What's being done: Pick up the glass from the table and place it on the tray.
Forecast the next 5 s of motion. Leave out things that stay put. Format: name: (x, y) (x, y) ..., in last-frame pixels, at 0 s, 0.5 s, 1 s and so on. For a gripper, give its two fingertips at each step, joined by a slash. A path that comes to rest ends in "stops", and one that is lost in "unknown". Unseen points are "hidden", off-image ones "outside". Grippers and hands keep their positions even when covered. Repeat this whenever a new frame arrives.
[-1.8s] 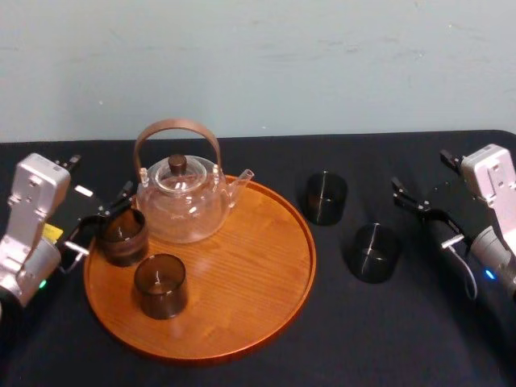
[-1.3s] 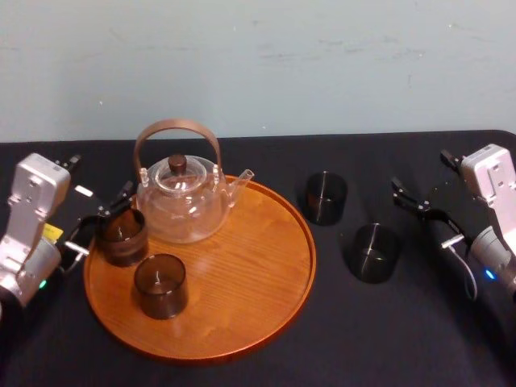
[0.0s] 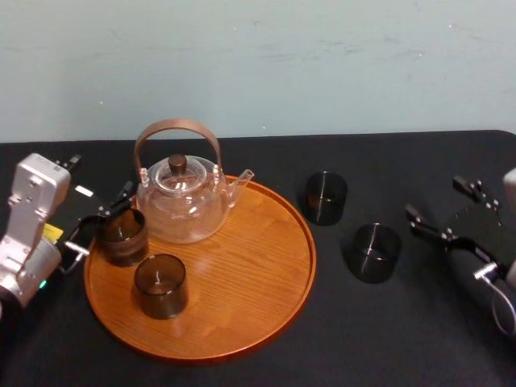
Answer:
smoky glass cup: (375, 253) (375, 253) (375, 253) (375, 253) (375, 253) (375, 253) (375, 253) (375, 253) (374, 253) (374, 252) (363, 241)
robot's right gripper: (410, 207)/(455, 182) (409, 255)/(449, 226) (397, 281)/(434, 250) (382, 278)/(418, 249) (377, 276)/(413, 249) (371, 266)/(407, 240) (363, 259)/(399, 234) (355, 256)/(390, 231) (357, 254)/(388, 231) (357, 254)/(388, 231) (352, 235)/(382, 211)

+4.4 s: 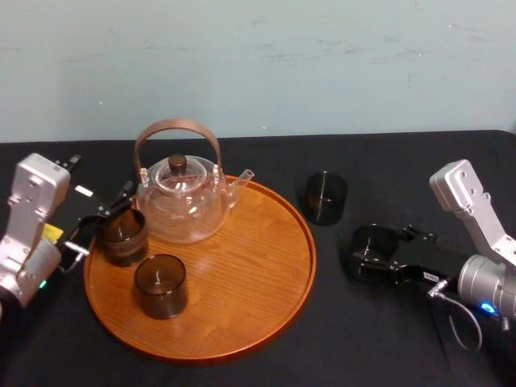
smoky glass cup: (374, 254) (372, 244) (330, 232) (285, 235) (249, 261) (243, 283) (242, 292) stops
robot's right gripper: (357, 254)/(388, 231) (354, 242)/(385, 218) (322, 223)/(349, 194) (264, 241)/(287, 206) (232, 272)/(252, 234) (229, 292)/(249, 256) (229, 300)/(248, 264) (229, 302)/(250, 263) (229, 302)/(251, 263) (245, 301)/(266, 262) (292, 297)/(313, 256)

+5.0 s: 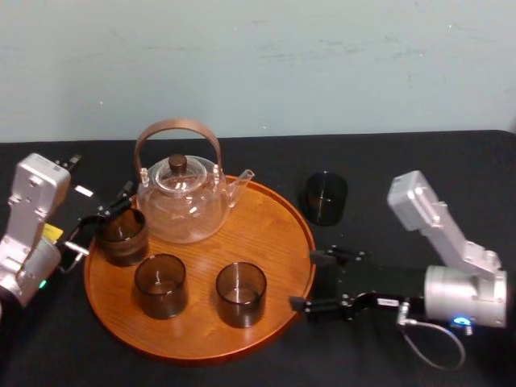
robot's right gripper: (292, 297)/(313, 256) (335, 260)/(362, 228) (351, 226)/(384, 204) (342, 210)/(377, 191) (329, 203)/(365, 184) (320, 200)/(355, 181) (314, 194)/(350, 176) (310, 196)/(345, 177) (308, 197)/(343, 177) (310, 195)/(341, 178) (312, 193)/(343, 176)

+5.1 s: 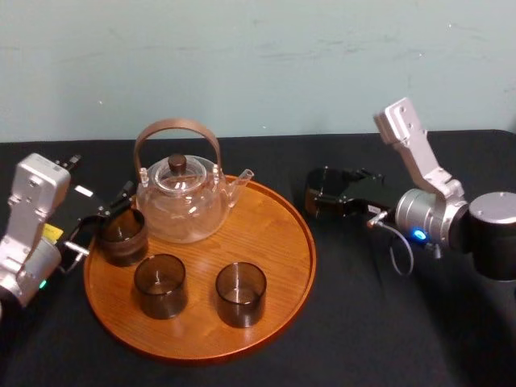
smoky glass cup: (327, 193) (332, 160) (296, 186) (268, 213) (267, 228) (265, 234) (266, 236) (264, 240) stops
robot's right gripper: (313, 190)/(344, 172) (319, 158)/(351, 136) (283, 187)/(311, 159) (257, 216)/(283, 185) (255, 231)/(280, 202) (253, 237)/(278, 208) (255, 237)/(280, 208) (253, 239)/(281, 207) (254, 239)/(282, 207) (281, 245)/(309, 212) (321, 246)/(350, 214)

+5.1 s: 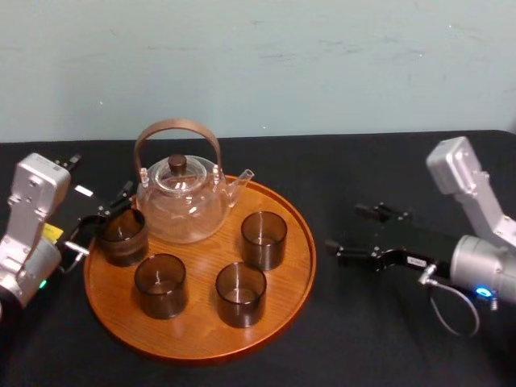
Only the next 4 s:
robot's right gripper: (327, 241)/(358, 209) (366, 179)/(406, 158) (372, 165)/(415, 148) (364, 178)/(406, 162) stops

